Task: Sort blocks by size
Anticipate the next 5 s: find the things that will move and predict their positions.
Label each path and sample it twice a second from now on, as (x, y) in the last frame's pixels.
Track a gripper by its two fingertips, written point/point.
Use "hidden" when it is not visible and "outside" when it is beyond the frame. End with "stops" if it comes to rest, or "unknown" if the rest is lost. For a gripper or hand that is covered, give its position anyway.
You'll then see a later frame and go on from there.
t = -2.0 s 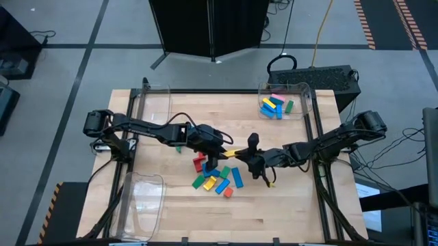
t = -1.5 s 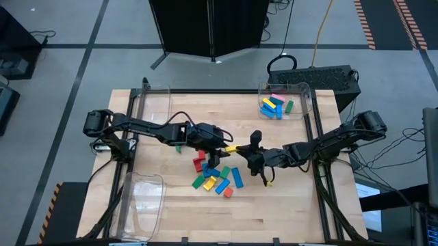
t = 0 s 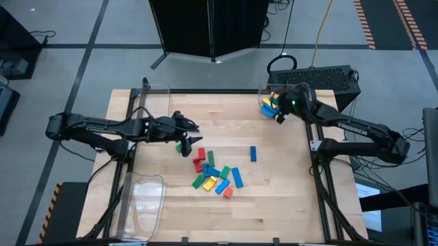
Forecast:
long yellow block: (275, 96) (276, 98) (276, 100) (277, 102) stops
robot's left gripper: (199, 127)/(202, 137) (196, 124)/(201, 134) (198, 125)/(202, 135) (201, 127)/(205, 137) (205, 130)/(209, 140) (221, 144)/(220, 155) (232, 157)/(228, 167) (238, 164)/(232, 173) (239, 168)/(232, 176) stops
robot's right gripper: (278, 100)/(280, 99) (278, 100)/(279, 99) (277, 100)/(279, 98) (276, 100)/(279, 98) (277, 95)/(281, 93) (274, 108)/(277, 105) (266, 125)/(268, 122) (262, 134)/(264, 131) (259, 139)/(261, 136) (256, 140)/(258, 136) (257, 144)/(259, 140)

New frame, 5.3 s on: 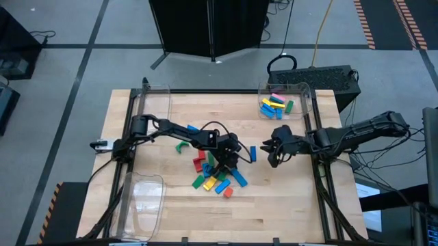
long blue block: (239, 177) (240, 169) (241, 164) (243, 161) (244, 163) (244, 163) (244, 163) (244, 162) (245, 161) (251, 149) (257, 133)
robot's left gripper: (236, 169)/(232, 173) (237, 162)/(234, 167) (236, 157)/(234, 161) (237, 156)/(236, 160) (238, 159)/(236, 163) (238, 160)/(236, 164) (237, 158)/(235, 162) (236, 158)/(234, 162) (238, 156)/(237, 160) (232, 144)/(231, 149) (214, 142)/(214, 148)
robot's right gripper: (261, 147)/(263, 144) (260, 157)/(262, 153) (253, 169)/(254, 164) (250, 170)/(251, 165) (247, 169)/(248, 161) (247, 166)/(247, 164) (247, 164)/(248, 162) (248, 163)/(248, 161) (249, 163)/(249, 161) (250, 161)/(251, 159) (257, 141)/(258, 139)

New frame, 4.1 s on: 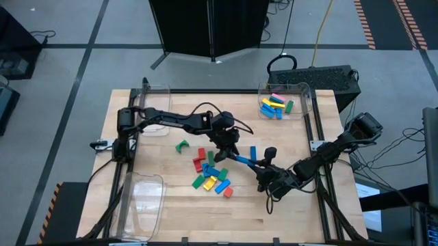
long blue block: (246, 161) (252, 145) (258, 129) (265, 113) (273, 103) (283, 97) (288, 99) (290, 104) stops
robot's left gripper: (238, 155)/(237, 159) (229, 142)/(228, 148) (211, 142)/(211, 147) (204, 138)/(206, 144) (204, 137)/(205, 143) (203, 136)/(205, 141) (204, 135)/(206, 141) (204, 137)/(206, 142) (203, 138)/(204, 144) (208, 142)/(207, 149) (208, 142)/(208, 149)
robot's right gripper: (249, 164)/(249, 162) (251, 160)/(251, 157) (259, 135)/(260, 133) (267, 117)/(269, 115) (277, 106)/(279, 104) (287, 98)/(289, 97) (290, 98)/(292, 97) (286, 99)/(291, 97) (282, 98)/(287, 96) (273, 107)/(276, 105) (264, 123)/(265, 121)

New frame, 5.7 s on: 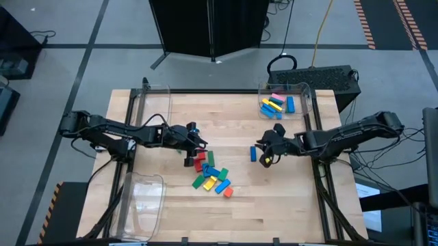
robot's left gripper: (208, 144)/(208, 151) (208, 144)/(207, 150) (207, 143)/(207, 150) (205, 142)/(205, 148) (205, 142)/(205, 148) (204, 139)/(205, 145) (210, 138)/(210, 144) (228, 141)/(228, 151) (233, 139)/(233, 152) stops
robot's right gripper: (255, 145)/(256, 142) (257, 156)/(258, 154) (256, 161)/(257, 160) (256, 167)/(257, 165) (258, 174)/(260, 172) (257, 177)/(258, 175) (256, 176)/(258, 174) (274, 166)/(276, 164) (266, 159)/(267, 159) (258, 153)/(258, 153) (250, 155)/(250, 155)

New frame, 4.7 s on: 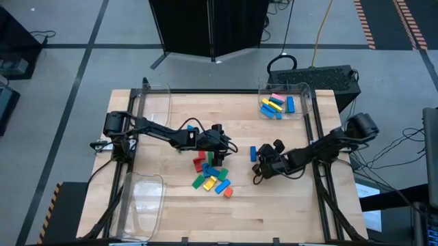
dark blue block: (253, 154) (243, 152) (236, 148) (236, 148) (236, 148) (236, 149) (237, 154) (237, 159) (238, 162) (237, 165) (240, 162)
robot's left gripper: (231, 140)/(231, 153) (231, 140)/(231, 153) (231, 142)/(231, 155) (232, 144)/(233, 156) (232, 145)/(233, 154) (232, 148)/(233, 152) (232, 154)/(232, 158) (234, 157)/(233, 161) (234, 162)/(234, 165) (233, 164)/(233, 168) (233, 162)/(232, 168)
robot's right gripper: (256, 153)/(256, 153) (245, 154)/(245, 154) (238, 151)/(238, 151) (242, 148)/(242, 148) (243, 148)/(244, 148) (248, 149)/(248, 148) (249, 157)/(250, 155) (246, 166)/(248, 158) (243, 166)/(244, 160) (242, 167)/(242, 164) (242, 166)/(242, 164)

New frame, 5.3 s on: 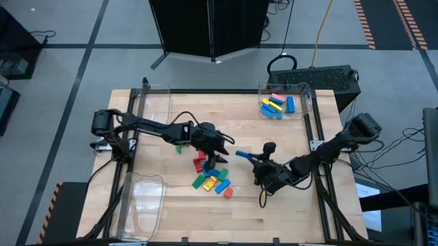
dark blue block: (244, 155) (261, 127) (272, 106) hidden hidden hidden (283, 97) stops
robot's left gripper: (228, 155)/(227, 162) (224, 149)/(224, 157) (218, 142)/(219, 149) (212, 137)/(214, 144) (212, 135)/(214, 142) (211, 138)/(213, 145) (207, 143)/(209, 151) (208, 144)/(213, 149) (208, 154)/(214, 156) (208, 153)/(213, 156) (211, 148)/(214, 150)
robot's right gripper: (248, 157)/(249, 155) (265, 130)/(266, 129) (276, 109)/(278, 108) (279, 100)/(280, 99) (280, 101)/(284, 99) (278, 97)/(282, 95) (273, 104)/(276, 102) (265, 121)/(267, 118) (264, 125)/(265, 122) stops

